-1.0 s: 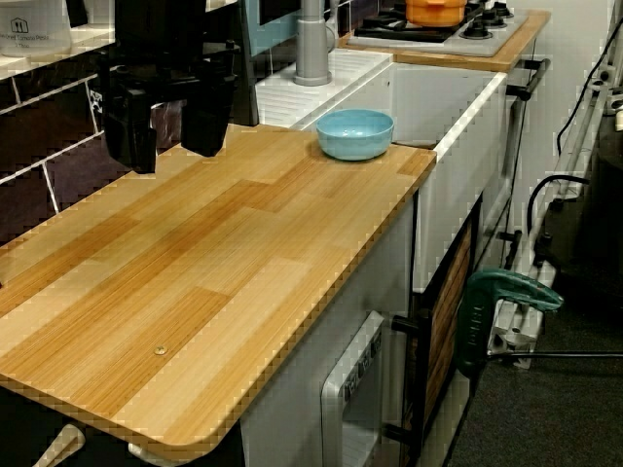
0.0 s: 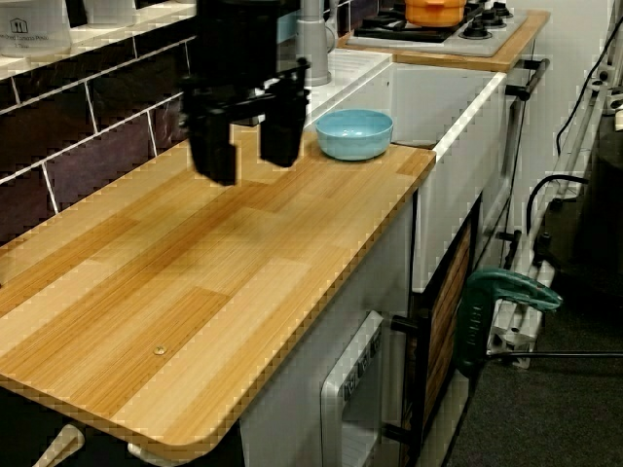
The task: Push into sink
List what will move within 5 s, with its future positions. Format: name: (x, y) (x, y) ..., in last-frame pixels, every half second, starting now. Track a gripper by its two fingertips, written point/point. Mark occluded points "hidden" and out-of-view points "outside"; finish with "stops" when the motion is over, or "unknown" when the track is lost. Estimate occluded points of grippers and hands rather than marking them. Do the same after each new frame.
black robot gripper: (224, 183)/(275, 163) (241, 181)/(286, 164) (258, 179)/(297, 165) (269, 170)/(308, 159) (280, 162)/(320, 152) (292, 153)/(331, 146) (303, 146)/(340, 138) (313, 137)/(350, 129) (323, 127)/(360, 120) stops

